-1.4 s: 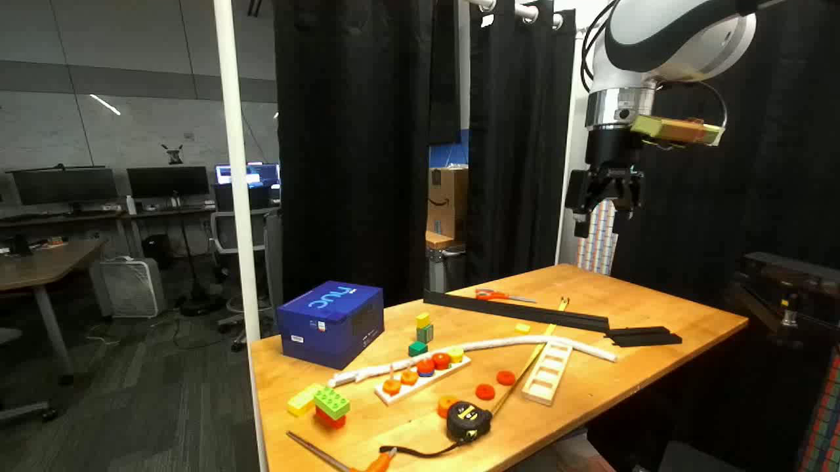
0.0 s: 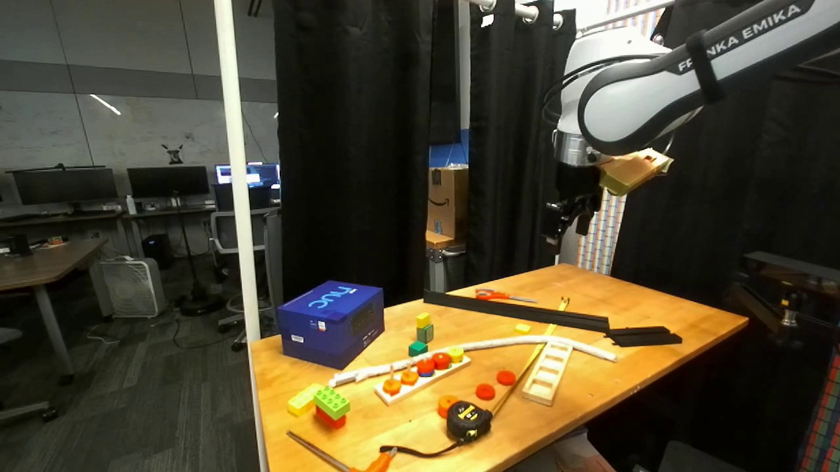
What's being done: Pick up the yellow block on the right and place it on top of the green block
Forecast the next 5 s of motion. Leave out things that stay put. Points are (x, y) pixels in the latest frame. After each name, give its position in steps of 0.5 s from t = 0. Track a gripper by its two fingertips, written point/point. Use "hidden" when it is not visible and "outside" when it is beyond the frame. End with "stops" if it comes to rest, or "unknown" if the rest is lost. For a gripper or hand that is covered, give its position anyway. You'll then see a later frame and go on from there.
gripper: (580, 233)/(555, 251) (575, 248)/(555, 265) (566, 261)/(549, 274) (545, 274)/(531, 284) (546, 290)/(534, 299) (538, 305)/(526, 314) (537, 315)/(526, 324) (533, 320)/(523, 329) (532, 326)/(521, 334) stops

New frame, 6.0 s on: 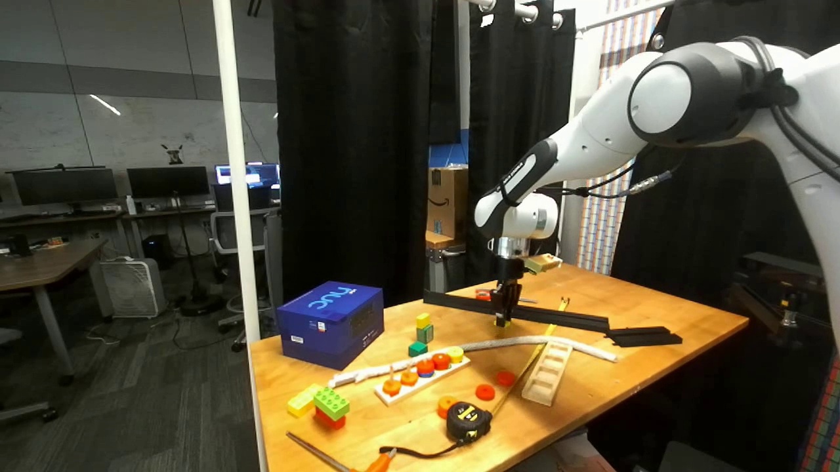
flat yellow block: (503, 323) (484, 316) (469, 330) (454, 341) (444, 346) (436, 344) (428, 343) (421, 341) stops
gripper: (507, 322)/(502, 325) (489, 316)/(483, 321) (474, 329)/(469, 334) (458, 341)/(453, 347) (449, 345)/(444, 351) (439, 341)/(434, 347) (430, 338)/(425, 345) (426, 339)/(421, 346) (423, 340)/(419, 347) (426, 335)/(416, 349) (420, 323)/(407, 340)

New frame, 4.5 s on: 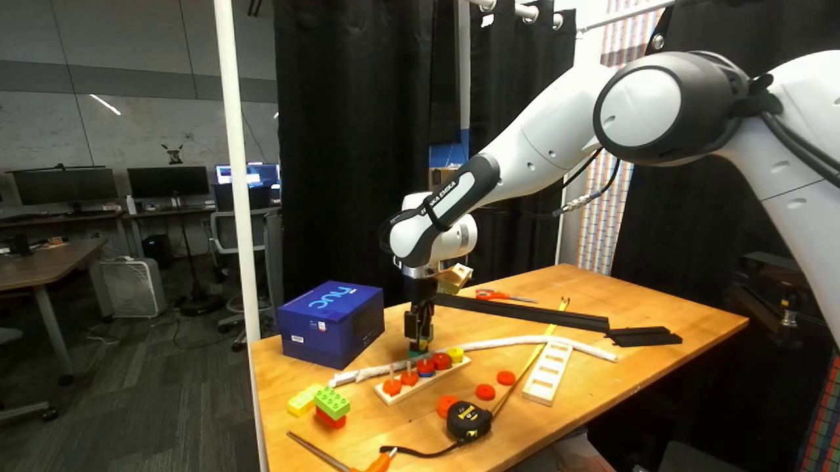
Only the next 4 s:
gripper: (425, 335)/(416, 349) (420, 325)/(408, 341) (413, 304)/(395, 321) (433, 287)/(409, 306) (479, 272)/(446, 291) (512, 247)/(475, 263) (543, 225)/(502, 229) (581, 222)/(538, 226) (588, 227)/(545, 233)

